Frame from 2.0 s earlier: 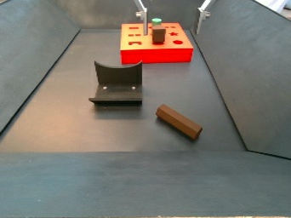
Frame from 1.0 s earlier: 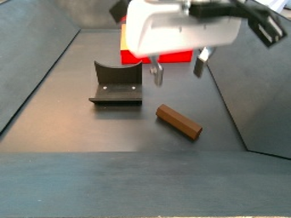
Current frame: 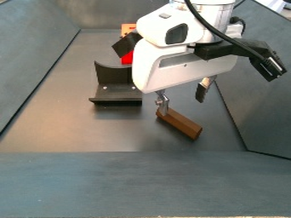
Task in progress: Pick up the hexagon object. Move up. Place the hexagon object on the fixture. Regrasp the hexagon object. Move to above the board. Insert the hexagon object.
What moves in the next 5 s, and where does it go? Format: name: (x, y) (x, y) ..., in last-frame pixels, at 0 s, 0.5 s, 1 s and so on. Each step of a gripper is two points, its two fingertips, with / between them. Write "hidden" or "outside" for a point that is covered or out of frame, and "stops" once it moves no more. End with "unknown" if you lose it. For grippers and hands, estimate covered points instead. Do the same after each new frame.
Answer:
brown hexagonal peg: (179, 122) (179, 122) (179, 122) (179, 122) (180, 122) (183, 123) (185, 114) (187, 101) (191, 84) (196, 66) (187, 41)
gripper: (165, 112)/(196, 101) (170, 123)/(200, 111) (168, 133)/(195, 119) (169, 129)/(186, 120) (172, 128)/(184, 121) (175, 130)/(187, 123) (176, 121)/(188, 114) (177, 108)/(190, 101) (179, 93)/(194, 87) (184, 73)/(199, 67) (173, 48)/(191, 45)

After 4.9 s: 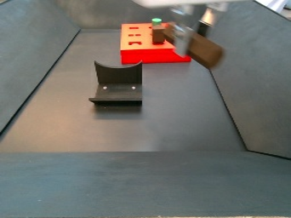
brown hexagonal peg: (193, 44) (163, 28) (141, 20) (127, 19) (116, 18) (116, 17) (117, 15) (120, 34) (119, 65) (118, 77) (118, 77)
gripper: (181, 53)/(198, 49) (150, 33)/(169, 34) (132, 25)/(150, 26) (117, 22)/(135, 24) (107, 22)/(125, 24) (108, 20)/(125, 21) (108, 19)/(125, 19) (111, 39)/(128, 39) (111, 65)/(126, 65) (101, 72)/(133, 71) (97, 51)/(132, 50)

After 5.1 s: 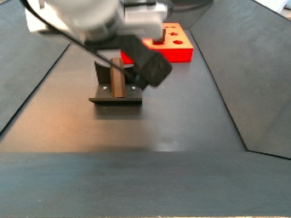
gripper: (96, 46)/(131, 45) (94, 18)/(131, 15) (96, 7)/(133, 3) (95, 10)/(133, 4) (95, 11)/(133, 6) (95, 8)/(134, 5) (94, 6)/(136, 4) (97, 18)/(137, 15) (103, 49)/(138, 45) (104, 69)/(137, 66) (112, 71)/(127, 70)

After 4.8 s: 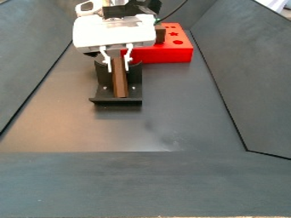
brown hexagonal peg: (120, 77) (117, 64) (116, 38) (120, 14) (139, 1) hidden hidden hidden (189, 1) (185, 6) (180, 14)
gripper: (110, 74)/(130, 72) (110, 60)/(126, 58) (107, 35)/(125, 33) (106, 8)/(126, 6) outside outside outside outside outside outside (174, 8)/(187, 9)

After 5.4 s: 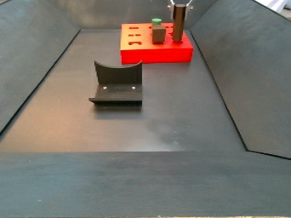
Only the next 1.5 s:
brown hexagonal peg: (179, 23) (179, 26) (180, 29) (180, 33)
gripper: (173, 17)/(185, 18) (172, 20)/(184, 21) (173, 21)/(185, 22) (174, 27)/(185, 28)

